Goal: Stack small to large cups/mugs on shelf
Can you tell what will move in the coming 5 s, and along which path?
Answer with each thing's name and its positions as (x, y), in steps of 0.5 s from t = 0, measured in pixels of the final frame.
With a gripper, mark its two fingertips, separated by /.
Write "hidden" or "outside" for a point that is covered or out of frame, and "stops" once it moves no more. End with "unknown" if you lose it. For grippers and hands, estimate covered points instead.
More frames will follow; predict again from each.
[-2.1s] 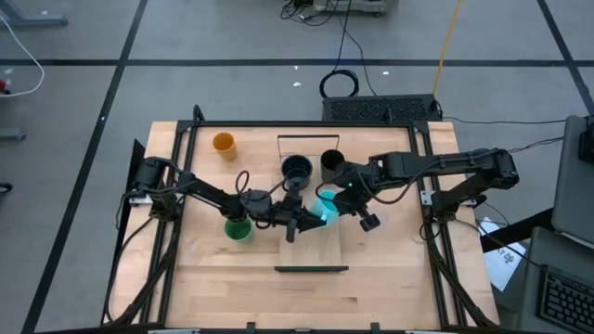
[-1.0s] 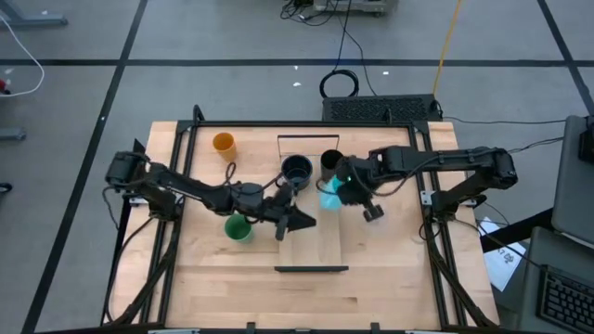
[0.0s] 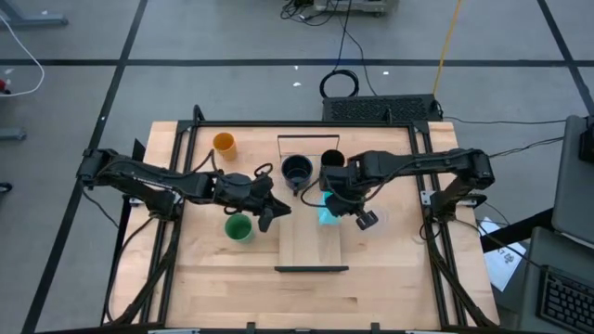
robot's left gripper: (291, 210)/(292, 212) (286, 208)/(286, 211) (279, 207)/(280, 210) (271, 202)/(271, 205) (270, 202)/(271, 205) (270, 203)/(270, 206) (269, 203)/(270, 206) (269, 203)/(270, 206) (268, 204)/(268, 207) (264, 213)/(265, 215) (255, 185)/(256, 188)
robot's right gripper: (342, 212)/(342, 212) (342, 208)/(342, 208) (339, 209)/(339, 209) (337, 213)/(337, 213) (336, 214)/(336, 214) (335, 210)/(335, 210) (336, 212)/(335, 210) (335, 215)/(333, 211) (339, 213)/(335, 204) (357, 206)/(354, 197) (350, 207)/(349, 198)

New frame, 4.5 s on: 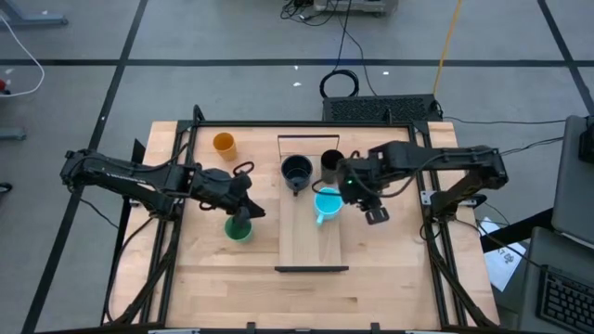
robot's left gripper: (264, 213)/(265, 215) (255, 185)/(256, 188) (226, 153)/(227, 155) (220, 185)/(222, 187) (223, 202)/(224, 204) (215, 196)/(217, 199) (228, 211)/(231, 214) (228, 217)/(230, 220) (229, 219)/(231, 222) stops
robot's right gripper: (357, 206)/(354, 197) (350, 207)/(349, 198) (338, 207)/(337, 197) (338, 199)/(338, 190) (339, 204)/(340, 194) (338, 202)/(339, 193) (344, 194)/(344, 185) stops

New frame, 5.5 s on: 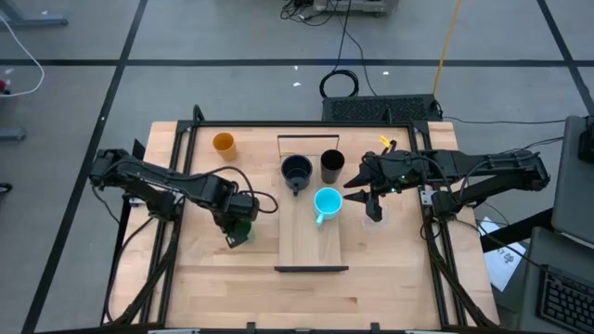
green cup: (239, 228) (239, 228) (239, 228) (239, 229) (239, 231) (239, 229) (254, 209) (264, 203) (274, 201) (278, 206) (280, 212)
robot's left gripper: (233, 228)/(233, 228) (231, 212)/(235, 219) (227, 207)/(233, 217) (227, 213)/(233, 222) (232, 218)/(233, 220) (232, 221)/(232, 221) (244, 193)/(244, 193) (258, 189)/(258, 190) (267, 188)/(267, 188) (275, 189)/(275, 189) (275, 195)/(275, 195)
robot's right gripper: (343, 196)/(344, 187) (343, 196)/(343, 187) (342, 197)/(342, 188) (342, 197)/(342, 188) (342, 197)/(342, 188) (342, 197)/(342, 188) (342, 197)/(342, 187) (347, 200)/(347, 191) (347, 204)/(346, 195) (319, 210)/(317, 197) (317, 217)/(312, 204)

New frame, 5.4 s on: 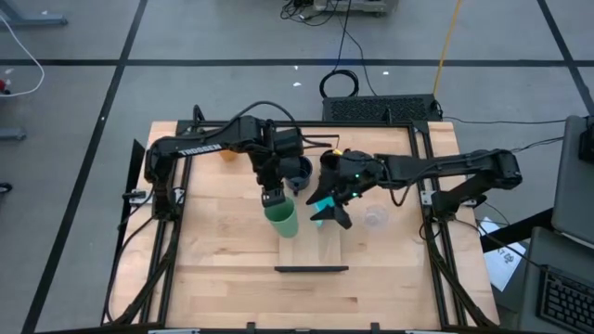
robot's left gripper: (278, 200)/(278, 200) (274, 202)/(274, 202) (275, 201)/(275, 202) (271, 195)/(271, 195) (278, 199)/(278, 199) (281, 198)/(281, 198) (284, 198)/(284, 198) (284, 196)/(284, 197) (284, 192)/(284, 193) (281, 184)/(281, 185) (259, 160)/(259, 162)
robot's right gripper: (311, 219)/(307, 205) (302, 212)/(299, 196) (298, 207)/(300, 188) (296, 213)/(296, 195) (297, 218)/(294, 196) (293, 221)/(289, 199) (291, 223)/(286, 202) (291, 222)/(287, 204) (290, 221)/(286, 203) (291, 222)/(287, 205) (289, 217)/(287, 198)

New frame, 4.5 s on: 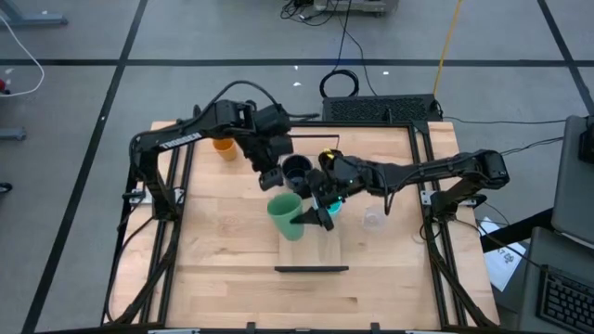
green cup: (286, 216) (286, 207) (286, 198) (286, 197) (285, 197) (285, 192) (291, 195) (290, 198) stops
robot's left gripper: (281, 184)/(281, 185) (259, 160)/(259, 162) (237, 141)/(238, 142) (240, 139)/(241, 140) stops
robot's right gripper: (291, 222)/(287, 205) (289, 217)/(287, 198) (286, 203)/(287, 183) (288, 197)/(292, 177) (285, 204)/(289, 184) (283, 201)/(288, 182) (289, 202)/(295, 184) (288, 205)/(294, 188) stops

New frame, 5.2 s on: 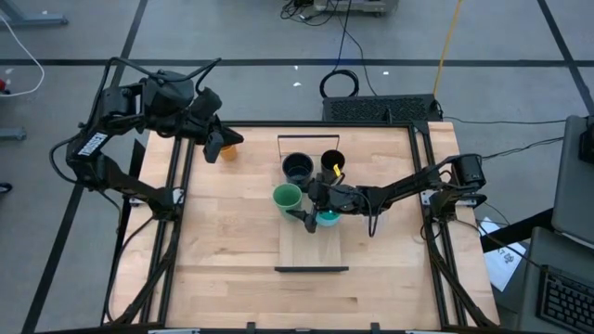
robot's left gripper: (242, 139)/(243, 140) (241, 140)/(241, 142) (241, 142)/(241, 143) (241, 144)/(241, 145) (239, 146)/(240, 147) stops

